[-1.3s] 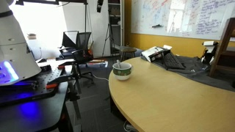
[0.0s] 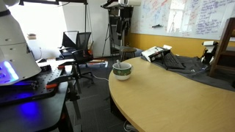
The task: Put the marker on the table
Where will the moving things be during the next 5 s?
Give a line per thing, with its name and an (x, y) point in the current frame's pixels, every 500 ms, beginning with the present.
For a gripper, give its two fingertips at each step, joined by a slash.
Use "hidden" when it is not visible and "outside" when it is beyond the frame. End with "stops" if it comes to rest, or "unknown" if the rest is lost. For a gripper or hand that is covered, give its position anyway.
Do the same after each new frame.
marker with blue cap: (120, 69) (120, 69) (120, 69) (120, 69) (120, 69) (120, 69) (123, 65) (129, 55) (136, 45) (144, 53) (131, 74)
gripper: (121, 40)/(126, 36) (117, 51)/(127, 48) (117, 57)/(126, 54) (117, 62)/(123, 60) (121, 64)/(127, 61) (120, 69)/(126, 66) (121, 71)/(124, 69) (124, 59)/(126, 58) (129, 39)/(130, 38) (144, 50)/(146, 49) (129, 73)/(132, 74)

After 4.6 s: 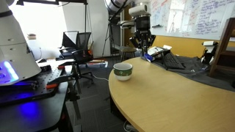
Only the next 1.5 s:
marker with blue cap: (146, 58) (127, 77) (115, 85) (118, 87)
gripper: (143, 55)/(146, 55) (125, 75)/(128, 76) (115, 84)/(118, 86) (119, 83)/(125, 86)

